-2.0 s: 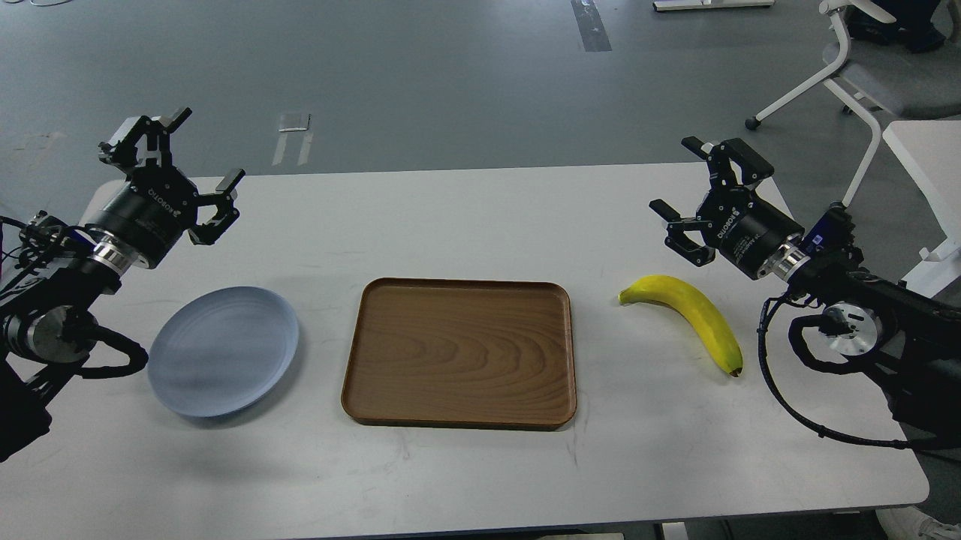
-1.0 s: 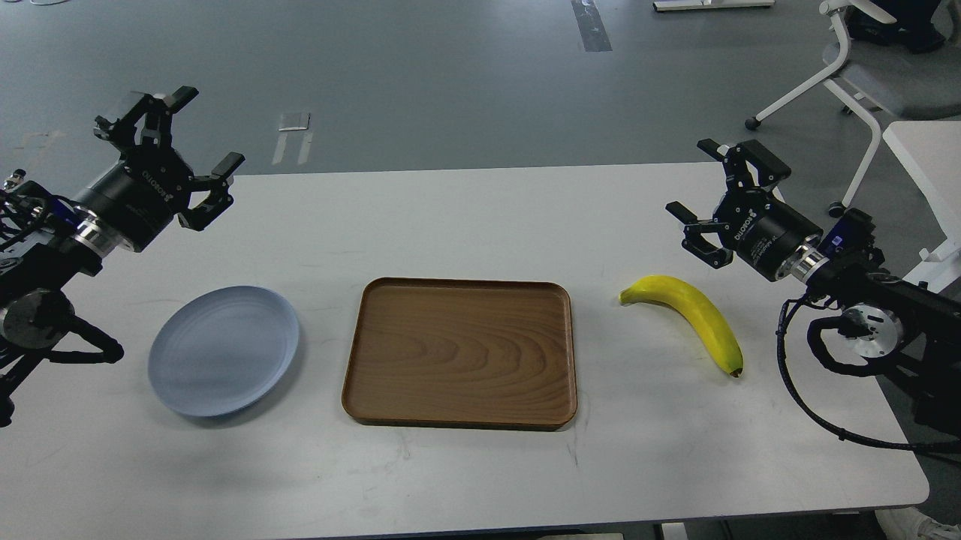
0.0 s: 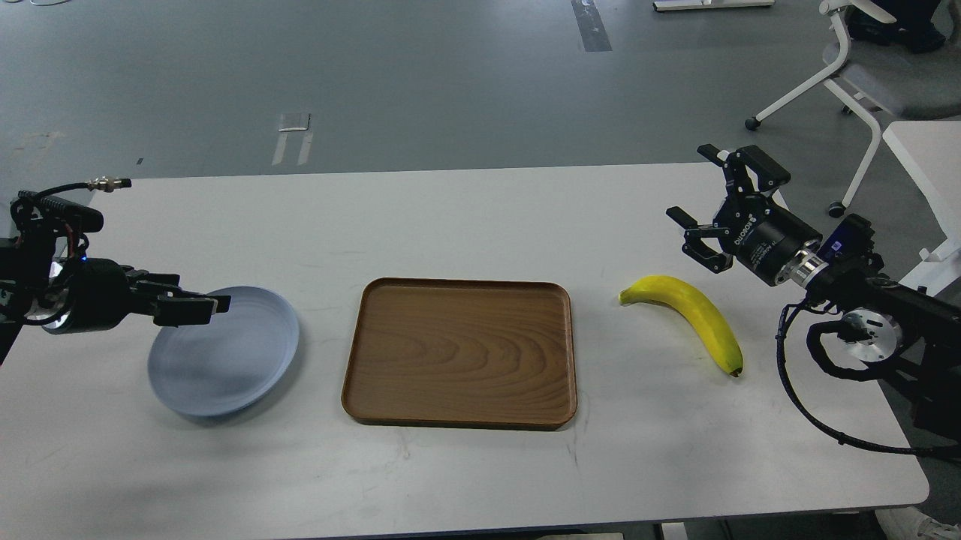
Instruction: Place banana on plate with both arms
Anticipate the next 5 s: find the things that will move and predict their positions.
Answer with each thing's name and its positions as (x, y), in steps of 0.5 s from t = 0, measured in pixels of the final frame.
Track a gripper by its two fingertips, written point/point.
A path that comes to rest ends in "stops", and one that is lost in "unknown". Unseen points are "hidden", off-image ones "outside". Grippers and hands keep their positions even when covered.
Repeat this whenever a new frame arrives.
light blue plate: (224, 351) (224, 351) (224, 351) (229, 352) (251, 345) (280, 292) (394, 271) (466, 316) (485, 342) stops
robot's left gripper: (227, 304)/(180, 286) (195, 330)/(146, 323) (181, 343)/(140, 339) (179, 342)/(172, 342) (192, 340)/(192, 340) (199, 266)/(199, 266) (358, 240)/(358, 240) (427, 281)/(427, 281) (444, 302)/(444, 302) (441, 301)/(441, 301) (471, 289)/(428, 281)
robot's right gripper: (707, 146)/(675, 203) (711, 144)/(679, 202) (715, 142)/(682, 200) (715, 143)/(682, 201) (716, 143)/(683, 201) (716, 143)/(683, 201) (719, 144)/(685, 201) (743, 146)/(708, 204) (752, 144)/(717, 202) stops

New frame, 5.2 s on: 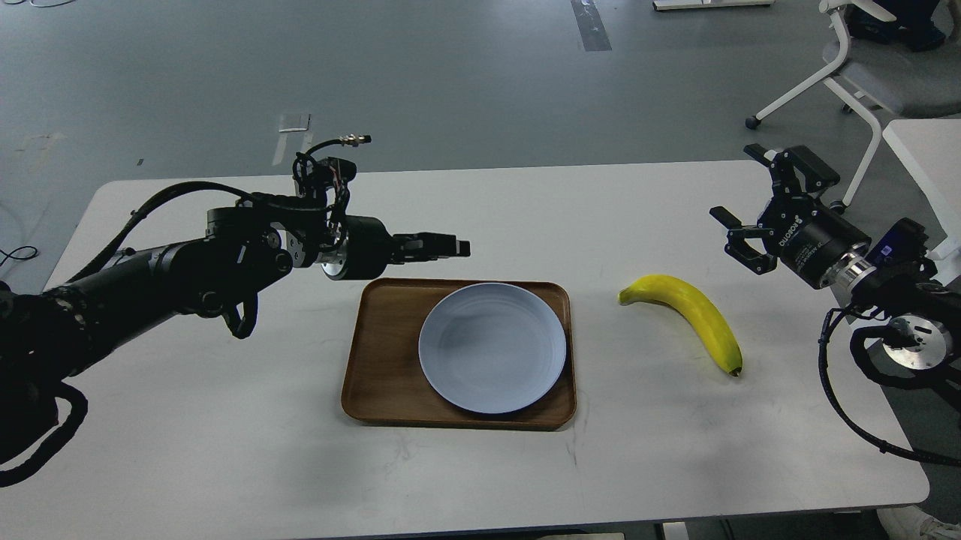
yellow banana: (688, 315) (688, 315) (688, 315) (688, 315) (686, 311) (672, 279) (657, 247) (592, 256) (501, 308) (493, 325) (492, 327)
robot's left gripper: (471, 232)/(431, 243) (239, 55)/(275, 118) (186, 131)/(228, 186) (204, 133)/(245, 188) (202, 133)/(243, 188) (201, 133)/(242, 188) (202, 133)/(243, 188) (206, 131)/(247, 185) stops
robot's right gripper: (755, 145)/(720, 203) (754, 146)/(719, 204) (767, 149)/(741, 208) (709, 247)/(748, 261) (680, 294)/(723, 281) (681, 315)/(699, 309) (703, 303)/(703, 303) (595, 233)/(595, 233) (497, 316)/(497, 316) (484, 330)/(522, 299) (517, 196)/(558, 200)

